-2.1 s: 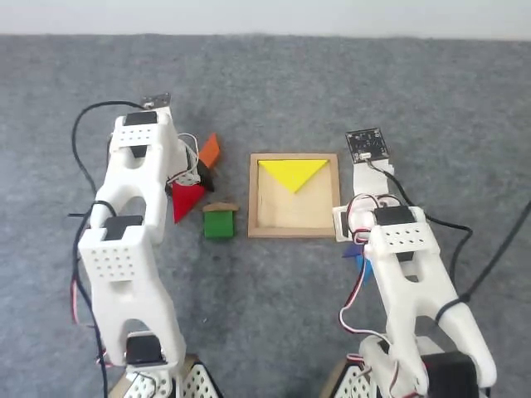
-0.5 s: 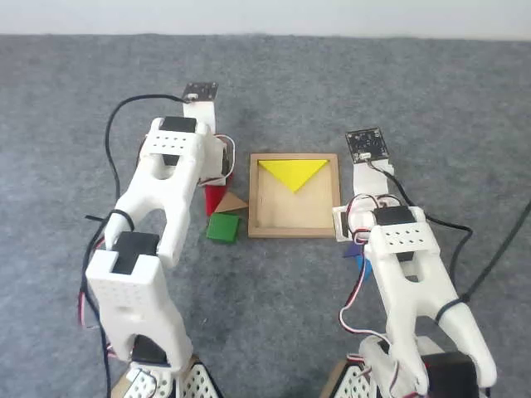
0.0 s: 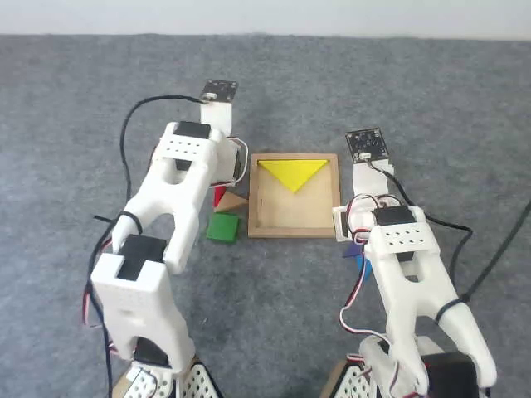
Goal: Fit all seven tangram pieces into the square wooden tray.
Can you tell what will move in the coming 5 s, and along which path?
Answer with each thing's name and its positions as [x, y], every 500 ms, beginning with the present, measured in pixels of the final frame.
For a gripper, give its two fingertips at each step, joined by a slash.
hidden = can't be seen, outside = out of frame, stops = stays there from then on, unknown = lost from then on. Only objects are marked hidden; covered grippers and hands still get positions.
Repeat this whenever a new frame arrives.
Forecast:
red large triangle: [222, 177] [222, 178] [213, 166] [253, 180] [266, 199] stops
left gripper: [207, 176]/[233, 178] [208, 176]/[234, 178] [199, 172]/[224, 175] [238, 181]/[264, 187] [252, 194]/[278, 200] [252, 194]/[280, 202] [237, 187]/[269, 195] [216, 177]/[246, 182] [201, 176]/[230, 180] [214, 179]/[237, 181] [235, 180]/[254, 182]
right gripper: [377, 226]/[353, 229] [377, 226]/[353, 229] [377, 226]/[353, 229] [396, 224]/[372, 224] [401, 224]/[377, 222] [402, 224]/[377, 222] [402, 224]/[377, 222] [402, 224]/[377, 222] [400, 224]/[376, 222] [399, 220]/[375, 218] [399, 218]/[375, 216]

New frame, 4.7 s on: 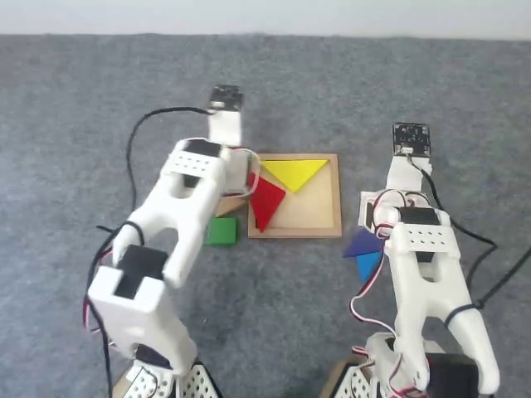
purple triangle: [363, 247] [363, 247] [363, 247] [363, 247] [363, 247] [363, 247] hidden [369, 245] [378, 242] [380, 241] [385, 238]
left gripper: [222, 181]/[242, 182] [243, 179]/[262, 182] [242, 181]/[263, 185] [191, 204]/[218, 206] [176, 211]/[203, 213] stops
right gripper: [399, 218]/[375, 216] [399, 218]/[375, 216] [399, 219]/[375, 217] [405, 233]/[381, 230] [393, 237]/[372, 244] [377, 234]/[364, 255] [370, 232]/[362, 259] [376, 227]/[367, 254] [389, 228]/[370, 248] [392, 229]/[371, 246] [396, 227]/[376, 244]

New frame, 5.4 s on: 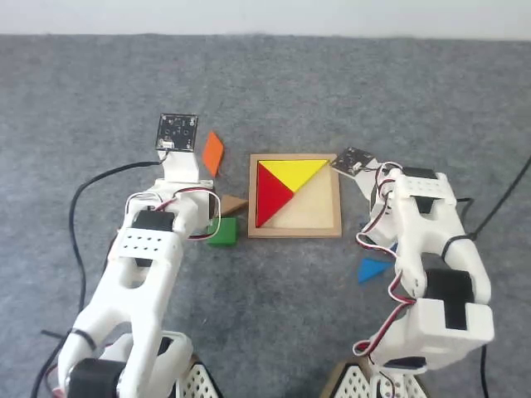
purple triangle: [389, 236] [389, 227] [388, 218] [361, 214] [315, 215] [316, 214] [316, 213] [318, 214] stops
left gripper: [175, 211]/[202, 213] [175, 211]/[202, 213] [175, 211]/[202, 213] [175, 212]/[202, 214] [175, 213]/[202, 216] [174, 214]/[202, 216] [172, 214]/[202, 216] [172, 214]/[202, 216] [172, 214]/[202, 216] [179, 195]/[212, 198] [185, 176]/[221, 181]
right gripper: [400, 225]/[379, 243] [400, 217]/[376, 230] [401, 209]/[374, 217] [373, 209]/[346, 209] [327, 216]/[303, 204] [327, 214]/[300, 202] [326, 204]/[297, 198] [326, 192]/[302, 197] [331, 196]/[313, 201] [350, 212]/[330, 218] [369, 229]/[347, 234]

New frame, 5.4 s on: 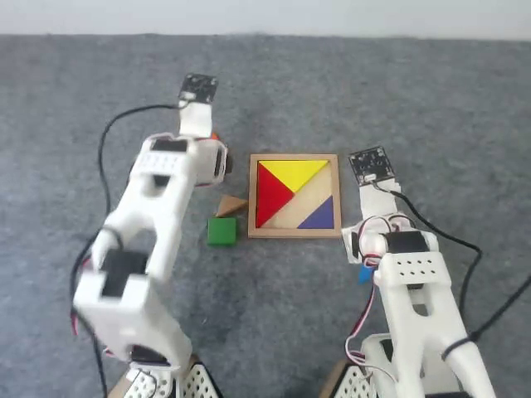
left gripper: [191, 161]/[228, 167] [188, 139]/[223, 144] [194, 143]/[224, 151] [195, 145]/[221, 153] [189, 143]/[210, 151] [188, 143]/[208, 150] [187, 143]/[206, 148] [154, 141]/[173, 142] [63, 164]/[82, 158] outside outside

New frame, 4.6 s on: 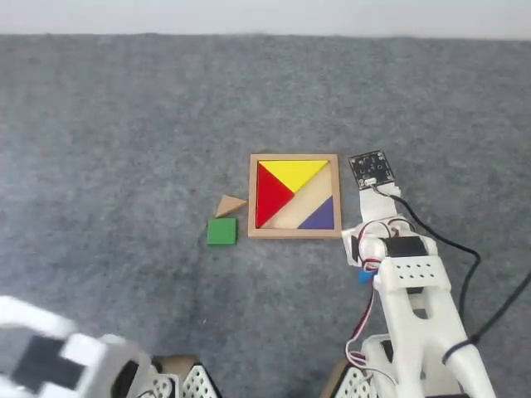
left gripper: outside outside outside outside outside outside [123, 258]/[147, 260] [129, 274]/[152, 281] stops
right gripper: [384, 245]/[361, 250] [384, 245]/[361, 250] [384, 245]/[361, 250] [384, 245]/[361, 250] [384, 245]/[361, 250] [389, 248]/[366, 255] [393, 251]/[372, 260] [387, 260]/[383, 282] [382, 265]/[386, 287] [384, 261]/[389, 285] [386, 255]/[391, 278]

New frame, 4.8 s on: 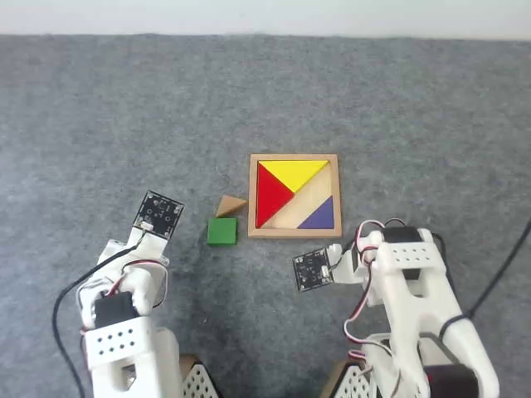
left gripper: [129, 274]/[152, 284] [129, 274]/[152, 284] [149, 248]/[170, 266] [192, 199]/[215, 230] [206, 181]/[229, 211] [210, 176]/[232, 201] [210, 182]/[230, 211] [212, 184]/[230, 211] [213, 186]/[230, 211] stops
right gripper: [382, 260]/[387, 283] [392, 248]/[396, 271] [397, 247]/[386, 266] [405, 247]/[385, 255] [407, 247]/[385, 252] stops

